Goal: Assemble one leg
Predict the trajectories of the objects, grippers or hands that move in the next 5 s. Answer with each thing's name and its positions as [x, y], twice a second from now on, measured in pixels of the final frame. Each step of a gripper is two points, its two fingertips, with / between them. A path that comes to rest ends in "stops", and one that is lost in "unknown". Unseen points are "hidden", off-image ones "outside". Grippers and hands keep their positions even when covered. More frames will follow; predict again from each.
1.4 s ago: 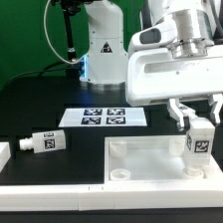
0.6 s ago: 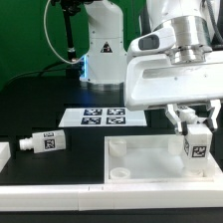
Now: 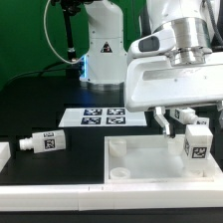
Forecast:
white table leg with marker tags: [197, 151] [197, 151] [197, 151] [197, 151] [195, 151] [194, 151] [192, 151] [191, 151] [191, 151] [192, 151] [193, 151]
gripper: [176, 136]/[217, 132] [185, 142]/outside [176, 142]/[219, 135] [173, 142]/[216, 135] [183, 140]/[202, 138] [190, 137]/[207, 141] [195, 138]/[207, 144] [175, 139]/[217, 142] [171, 144]/[216, 139] [182, 142]/[208, 141] [183, 141]/[201, 144]

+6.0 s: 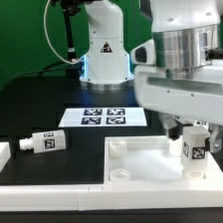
gripper: [180, 140]/[207, 148] [174, 144]/[219, 146] [188, 144]/[210, 144] [189, 143]/[205, 148] [195, 143]/[204, 150] [176, 144]/[216, 149] [173, 147]/[216, 143] [180, 147]/[209, 146] [185, 146]/[202, 150] [191, 143]/[201, 152] [182, 144]/[220, 153]

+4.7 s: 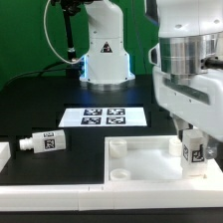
gripper: [187, 142]/[206, 154] [179, 145]/[220, 152] [175, 148]/[219, 146] [187, 147]/[207, 148] [187, 144]/[203, 149] [193, 144]/[200, 152] [185, 138]/[220, 149] [178, 142]/[221, 147] [176, 150]/[212, 150] [182, 149]/[200, 152] [187, 148]/[191, 155]

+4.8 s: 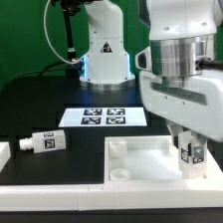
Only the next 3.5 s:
gripper: [183, 148]/[194, 154] [190, 147]/[192, 155] [190, 144]/[217, 155] [180, 148]/[220, 153] [183, 151]/[212, 152] [188, 150]/[205, 154] [194, 150]/[200, 157] [199, 149]/[200, 157]

